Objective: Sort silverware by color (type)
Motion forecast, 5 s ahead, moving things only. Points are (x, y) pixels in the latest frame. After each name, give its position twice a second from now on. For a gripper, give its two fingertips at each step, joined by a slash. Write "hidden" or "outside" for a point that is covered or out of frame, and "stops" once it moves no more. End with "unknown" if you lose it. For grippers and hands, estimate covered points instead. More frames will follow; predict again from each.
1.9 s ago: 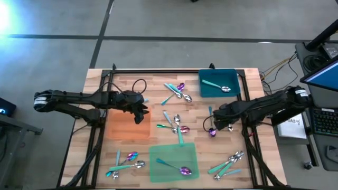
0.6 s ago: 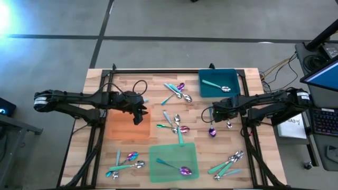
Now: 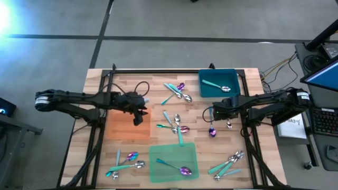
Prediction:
small silver spoon with light blue handle: (227, 116) (227, 116) (226, 116) (221, 116) (218, 116) (216, 115) (215, 114) (215, 114) (213, 113) (213, 110) (203, 111)
robot's left gripper: (147, 109)/(148, 113) (147, 110)/(148, 114) (147, 110)/(148, 114) (147, 111)/(148, 114) (154, 107)/(155, 111) (161, 106)/(162, 109) (162, 109)/(163, 112) (163, 109)/(163, 113) (163, 110)/(163, 113) (164, 110)/(165, 113) (173, 107)/(173, 111)
robot's right gripper: (225, 117)/(229, 116) (226, 117)/(229, 117) (229, 121)/(232, 120) (220, 119)/(220, 119) (215, 113)/(216, 113) (209, 111)/(209, 111) (209, 117)/(212, 115) (216, 116)/(219, 114) (218, 117)/(219, 116) (215, 112)/(215, 111) (193, 101)/(193, 101)

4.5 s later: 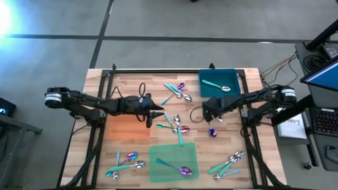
small silver spoon with light blue handle: (213, 110) (203, 111) (193, 111) (183, 111) (180, 115) (181, 113) (181, 112) (168, 108) (143, 106) (131, 115) (133, 120)
robot's left gripper: (164, 110)/(165, 113) (173, 107)/(173, 111) (174, 104)/(175, 109) (177, 101)/(177, 108) (179, 105)/(178, 112) (179, 108)/(179, 109) (178, 106)/(178, 107) (175, 102)/(175, 103) (147, 105)/(147, 106) (134, 111)/(135, 112) (138, 110)/(139, 116)
robot's right gripper: (215, 112)/(215, 111) (193, 101)/(193, 101) (187, 106)/(187, 106) (183, 113)/(183, 113) (181, 115)/(181, 115) (180, 115)/(180, 115) (182, 116)/(182, 112) (194, 113)/(196, 109) (195, 109)/(198, 106) (195, 102)/(197, 99) (189, 101)/(192, 98)

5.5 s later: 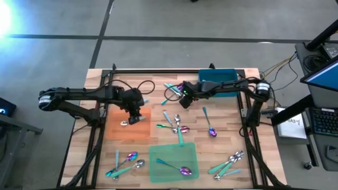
silver spoon with mint green handle: (180, 92) (180, 92) (180, 92) (180, 92) (182, 93) (185, 95) (186, 90) (200, 80) (212, 81) (214, 84) (215, 85)
robot's left gripper: (140, 110)/(141, 115) (141, 110)/(142, 115) (141, 110)/(142, 115) (142, 110)/(143, 115) (142, 110)/(143, 115) (142, 111)/(143, 116) (144, 112)/(145, 117) (152, 110)/(152, 115) (153, 115)/(154, 120) (153, 120)/(153, 125) (153, 121)/(153, 126)
robot's right gripper: (187, 97)/(190, 95) (185, 96)/(188, 94) (184, 96)/(187, 93) (184, 94)/(187, 91) (185, 97)/(187, 94) (188, 99)/(189, 98) (188, 94)/(188, 94) (201, 79)/(201, 79) (215, 83)/(216, 83) (214, 87)/(217, 85) (206, 113)/(209, 111)

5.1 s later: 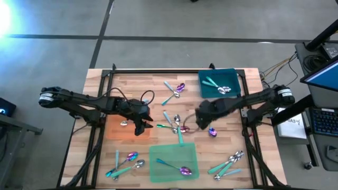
iridescent spoon: (209, 122) (209, 122) (208, 122) (199, 117) (184, 117) (177, 121) (175, 125) (174, 127) (174, 127) (173, 131) (171, 138)
robot's left gripper: (153, 121)/(153, 127) (153, 122)/(153, 128) (154, 126)/(154, 131) (161, 129)/(159, 135) (174, 127)/(173, 134) (167, 120)/(167, 125) (165, 116)/(165, 122) (168, 119)/(167, 126) (168, 123)/(168, 124) (168, 124)/(168, 125) (169, 139)/(168, 140)
robot's right gripper: (207, 118)/(209, 115) (210, 126)/(213, 123) (210, 125)/(212, 124) (203, 121)/(203, 121) (181, 118)/(181, 118) (178, 124)/(178, 124) (176, 127)/(176, 127) (174, 128)/(175, 127) (174, 128)/(174, 128) (175, 130)/(175, 126) (182, 127)/(182, 123)

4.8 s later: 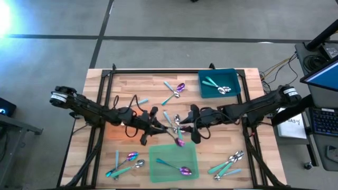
iridescent spoon: (172, 135) (170, 144) (168, 154) (166, 163) stops
small silver spoon with light blue handle: (117, 165) (117, 165) (117, 165) (117, 165) (117, 165) (117, 165) (117, 165) (117, 165) (117, 164) (120, 159) (122, 139)
robot's left gripper: (168, 130)/(167, 131) (170, 149)/(169, 150) (173, 158)/(172, 159) (171, 159)/(168, 164) (145, 156)/(144, 159) (124, 148)/(126, 151) (117, 152)/(120, 154) (116, 155)/(119, 156) (117, 155)/(119, 156) (121, 155)/(122, 155) (125, 126)/(126, 127)
robot's right gripper: (180, 129)/(180, 124) (184, 131)/(184, 127) (187, 138)/(188, 135) (189, 140)/(189, 136) (192, 139)/(193, 135) stops

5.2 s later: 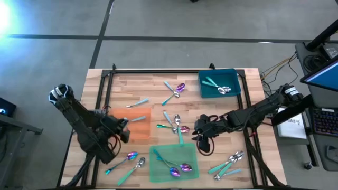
small silver spoon with light blue handle: (123, 127) (127, 117) (129, 116) stops
robot's left gripper: (126, 119)/(127, 119) (125, 108)/(130, 110) (125, 108)/(131, 110) (127, 107)/(132, 109) (127, 108)/(133, 110) (129, 109)/(134, 112) stops
robot's right gripper: (192, 139)/(192, 135) (191, 135)/(191, 131) (180, 107)/(182, 104) (182, 104)/(184, 102) (203, 121)/(203, 118) (216, 143)/(216, 139) (217, 162)/(215, 157) (220, 168)/(218, 164) stops

